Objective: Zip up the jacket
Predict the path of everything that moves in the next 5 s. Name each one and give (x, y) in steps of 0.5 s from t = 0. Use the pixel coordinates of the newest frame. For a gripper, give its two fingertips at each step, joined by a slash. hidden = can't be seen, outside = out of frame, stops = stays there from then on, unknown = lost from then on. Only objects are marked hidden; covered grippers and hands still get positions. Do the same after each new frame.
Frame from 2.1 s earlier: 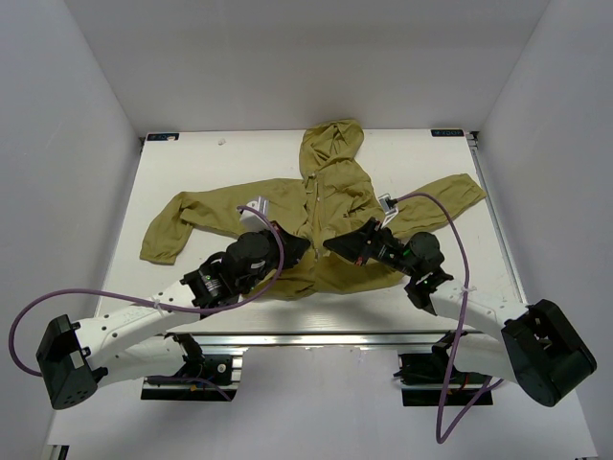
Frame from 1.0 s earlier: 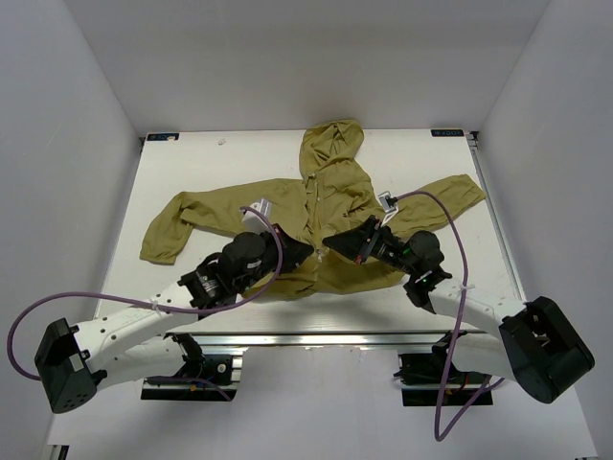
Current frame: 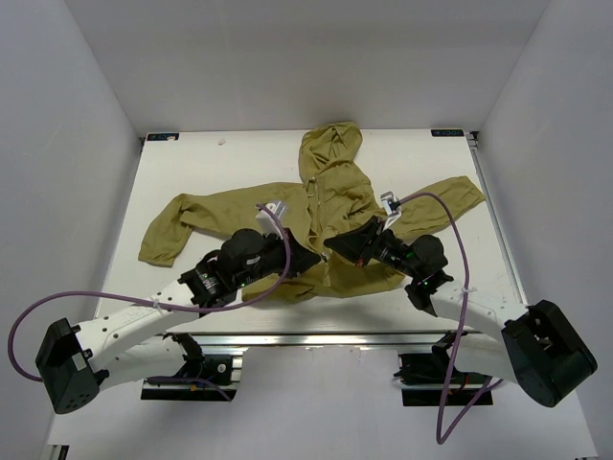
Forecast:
robot's left gripper: (320, 257)/(320, 257) (326, 265)/(326, 265) (325, 272)/(325, 272) (327, 281)/(327, 281) (328, 284)/(328, 284) (329, 284)/(329, 284) (328, 287)/(328, 287) (328, 286)/(328, 286) (326, 287)/(326, 287) (324, 289)/(324, 289) (319, 298)/(319, 298)
robot's right gripper: (325, 239)/(325, 239) (327, 241)/(327, 241) (330, 251)/(331, 251) (326, 264)/(340, 256) (340, 282)/(358, 272) (324, 340)/(342, 323) (316, 319)/(335, 306) (323, 308)/(323, 308) (320, 298)/(320, 298) (329, 289)/(329, 289) (324, 293)/(324, 293)

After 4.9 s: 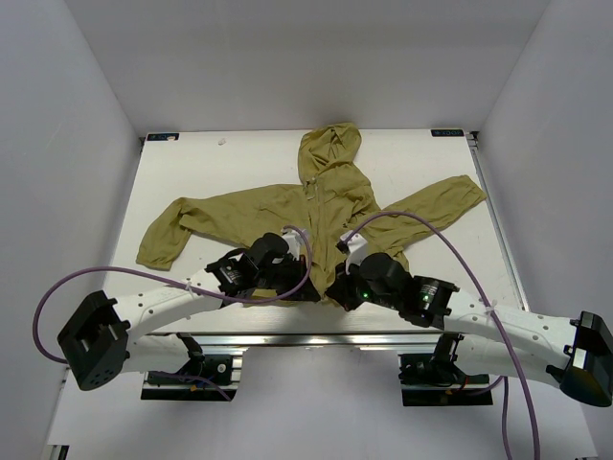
robot's left gripper: (320, 298)/(320, 298) (314, 296)/(314, 296) (304, 308)/(304, 308) (302, 308)/(302, 308) (296, 303)/(296, 303) (296, 297)/(296, 297) (314, 239)/(314, 239) (310, 233)/(310, 233) (301, 263)/(301, 263) stops
robot's right gripper: (326, 292)/(326, 292) (319, 320)/(319, 320) (321, 357)/(330, 338) (322, 333)/(339, 318) (320, 319)/(325, 316) (334, 301)/(334, 301) (332, 244)/(332, 244) (327, 238)/(327, 238) (331, 295)/(334, 293) (336, 308)/(348, 299) (336, 309)/(339, 306)

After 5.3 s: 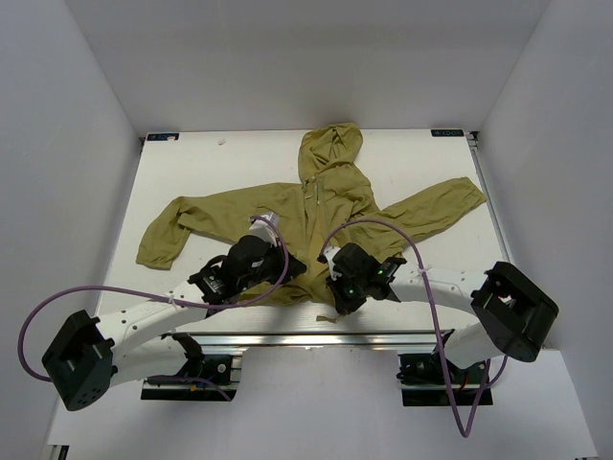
robot's left gripper: (305, 266)/(305, 266) (302, 266)/(302, 266) (305, 247)/(305, 247) (306, 234)/(306, 234) (308, 231)/(308, 231) (309, 233)/(309, 233) (308, 233)/(308, 233) (308, 234)/(308, 234) (308, 234)/(308, 234) (308, 234)/(308, 234) (313, 240)/(313, 240)
robot's right gripper: (337, 309)/(337, 309) (327, 297)/(327, 297) (324, 247)/(324, 247) (322, 243)/(322, 243) (322, 238)/(322, 238) (322, 236)/(322, 236) (321, 235)/(321, 235) (322, 232)/(322, 232) (320, 233)/(320, 233) (321, 233)/(321, 233) (322, 229)/(322, 229)

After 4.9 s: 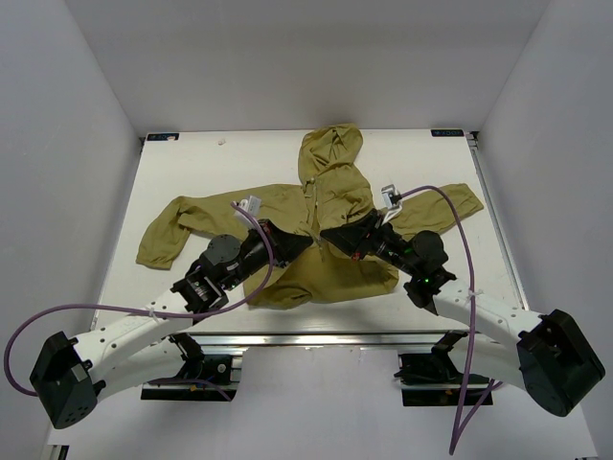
robot's left gripper: (312, 238)/(312, 238) (316, 246)/(316, 246) (312, 247)/(316, 249) (316, 247)/(317, 248) (318, 249)/(318, 249) (320, 258)/(320, 258) (319, 276)/(319, 276) (317, 279)/(317, 279) (316, 277)/(316, 277) (315, 278)/(315, 278) (317, 284)/(317, 284)
robot's right gripper: (322, 230)/(322, 230) (321, 233)/(321, 233) (320, 238)/(320, 238) (319, 238)/(319, 238) (320, 236)/(320, 236) (318, 240)/(318, 240) (318, 250)/(320, 250) (326, 268)/(343, 266) (318, 305)/(333, 293) (319, 297)/(319, 297) (307, 272)/(307, 272)

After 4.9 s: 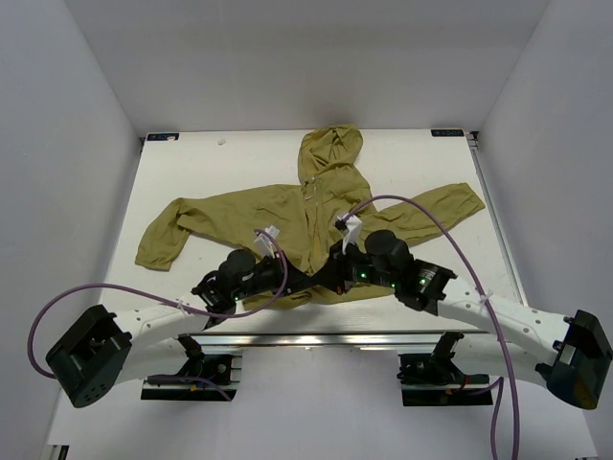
robot's left gripper: (316, 282)/(316, 282) (311, 288)/(311, 288) (300, 308)/(300, 308) (286, 296)/(300, 299) (274, 256)/(302, 268) (283, 246)/(312, 267) (283, 242)/(308, 260) (291, 244)/(309, 258) (305, 249)/(305, 249) (312, 256)/(312, 256) (314, 271)/(314, 271)
robot's right gripper: (311, 279)/(311, 279) (303, 258)/(303, 258) (298, 270)/(298, 270) (297, 263)/(297, 263) (296, 238)/(296, 238) (296, 234)/(296, 234) (296, 234)/(296, 234) (298, 232)/(298, 232) (298, 231)/(298, 231) (296, 231)/(296, 231) (304, 241)/(304, 241)

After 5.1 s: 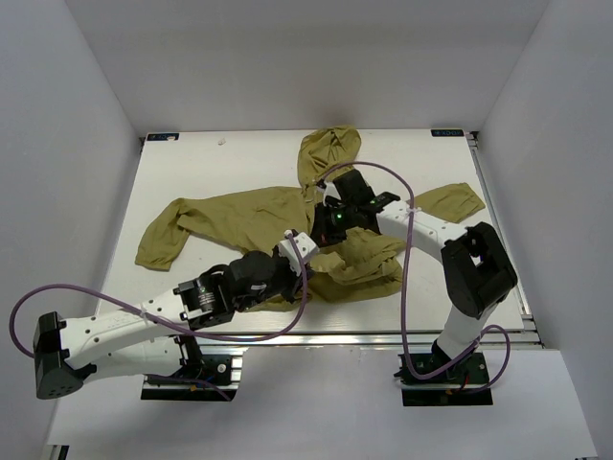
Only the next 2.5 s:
robot's left gripper: (315, 271)/(315, 271) (322, 285)/(322, 285) (319, 317)/(319, 317) (311, 323)/(327, 338) (280, 265)/(310, 267) (200, 213)/(227, 197)
robot's right gripper: (307, 247)/(307, 247) (306, 219)/(306, 219) (315, 144)/(315, 144) (292, 145)/(309, 141) (348, 134)/(374, 136) (402, 218)/(430, 228)

